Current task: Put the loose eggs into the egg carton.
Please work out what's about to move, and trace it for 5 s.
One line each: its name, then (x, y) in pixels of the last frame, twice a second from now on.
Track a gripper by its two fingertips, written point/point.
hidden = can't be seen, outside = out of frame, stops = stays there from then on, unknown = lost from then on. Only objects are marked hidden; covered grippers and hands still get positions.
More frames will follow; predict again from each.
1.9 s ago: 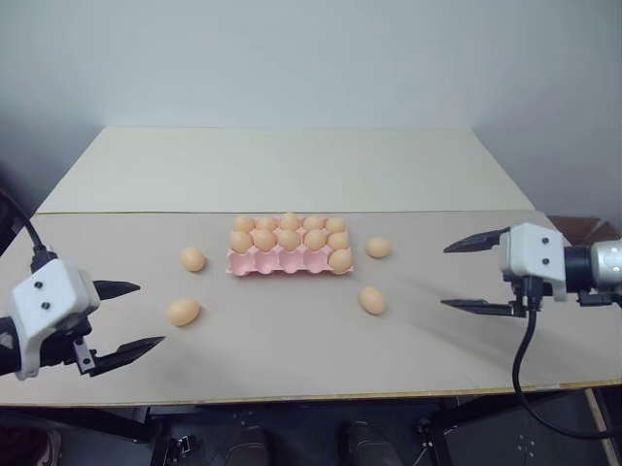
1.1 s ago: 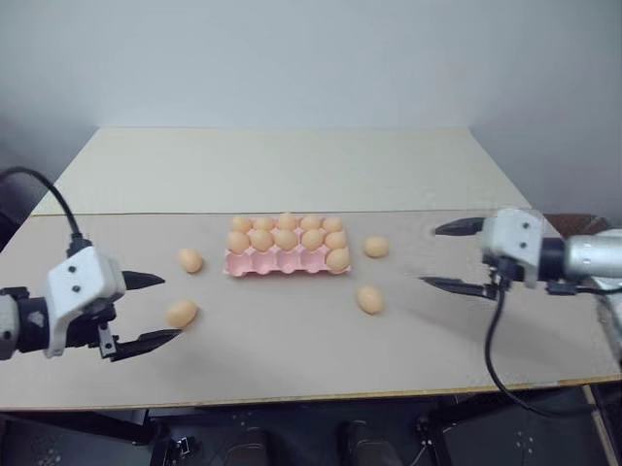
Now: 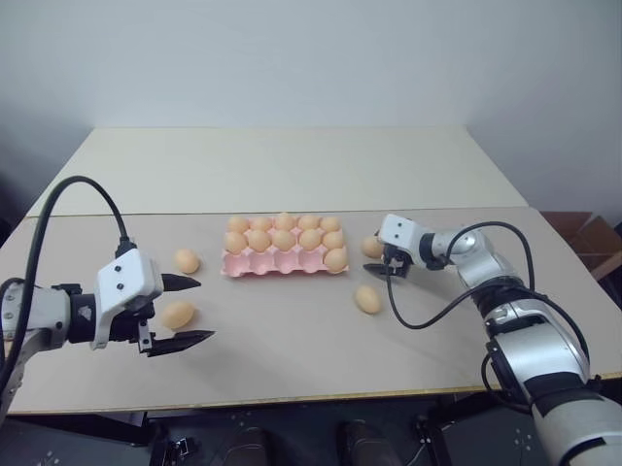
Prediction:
brown egg: (374, 247) (371, 242) (333, 229) (311, 247) (311, 257) stops
brown egg: (367, 299) (365, 298) (363, 298) (363, 298) (368, 300) (369, 300) (369, 299) (359, 295) (343, 287) (349, 286) (361, 287)
left gripper: (201, 284)/(216, 332) (196, 280)/(210, 328) (188, 278)/(201, 325) (186, 285)/(199, 331) (186, 286)/(199, 332) (187, 281)/(202, 328) (189, 282)/(203, 329) (190, 283)/(204, 330) (188, 283)/(203, 329) (184, 284)/(199, 330) (179, 287)/(194, 333)
right gripper: (374, 235)/(363, 266) (372, 234)/(363, 254) (333, 219)/(326, 241) (313, 229)/(307, 259) (337, 238)/(328, 279) (399, 265)/(387, 310) (401, 276)/(387, 317) (384, 279)/(373, 309) (374, 287)/(366, 305) (363, 286)/(358, 300) (364, 273)/(350, 309)

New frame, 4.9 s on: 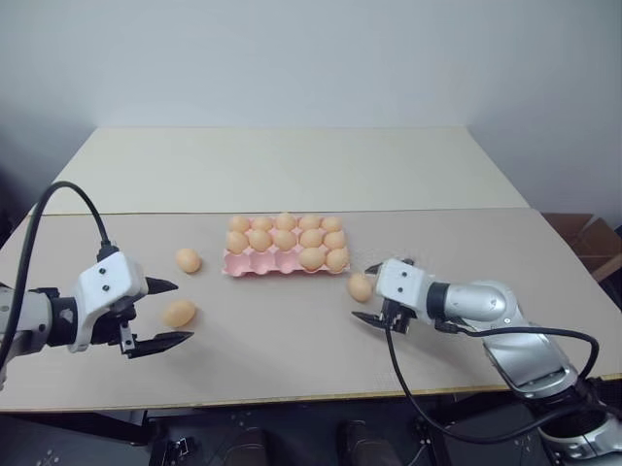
brown egg: (360, 287) (364, 286) (368, 275) (361, 253) (315, 253) (287, 257) stops
left gripper: (179, 287)/(194, 333) (178, 285)/(193, 331) (175, 288)/(191, 333) (170, 291)/(187, 335) (165, 293)/(183, 337) (159, 297)/(178, 341) (139, 309)/(160, 354) (126, 314)/(150, 356) (157, 305)/(184, 338) (189, 297)/(218, 320) (195, 304)/(209, 317)
right gripper: (364, 272)/(351, 313) (363, 276)/(349, 296) (368, 267)/(356, 285) (361, 245)/(350, 263) (315, 237)/(305, 265) (290, 221)/(281, 261) (347, 238)/(337, 285) (402, 269)/(391, 317) (400, 267)/(385, 312) (398, 264)/(380, 308) (397, 267)/(377, 310)

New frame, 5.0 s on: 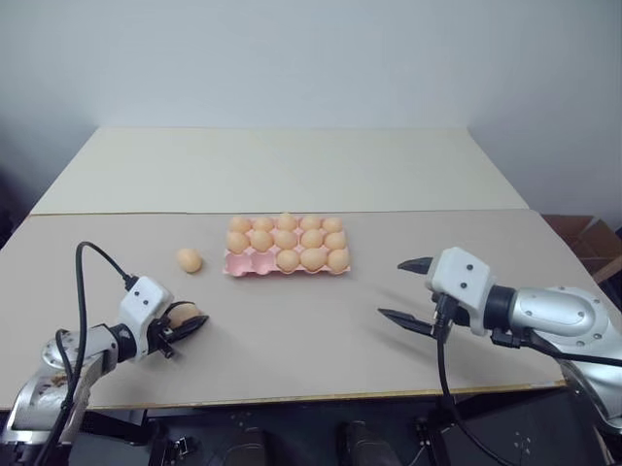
brown egg: (184, 317) (245, 252) (267, 250) (267, 254) (267, 257) stops
brown egg: (189, 260) hidden (195, 256) (195, 257) (195, 257) (193, 258) (195, 258) (196, 258) (199, 251) (217, 245) (240, 258)
left gripper: (195, 304)/(209, 317) (257, 240)/(269, 253) (277, 234)/(291, 250) (222, 250)/(245, 269) (168, 267)/(199, 288) (123, 278)/(161, 301) (151, 268)/(185, 284) (179, 257)/(208, 267) (197, 246)/(223, 250) (215, 237)/(241, 246) (232, 236)/(257, 256)

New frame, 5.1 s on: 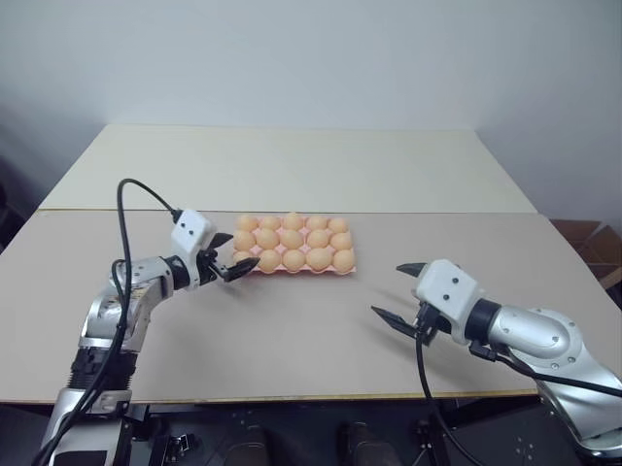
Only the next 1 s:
left gripper: (234, 236)/(259, 258) (149, 260)/(182, 284) (154, 261)/(180, 296)
right gripper: (396, 269)/(370, 307) (398, 266)/(373, 304) (428, 267)/(412, 315)

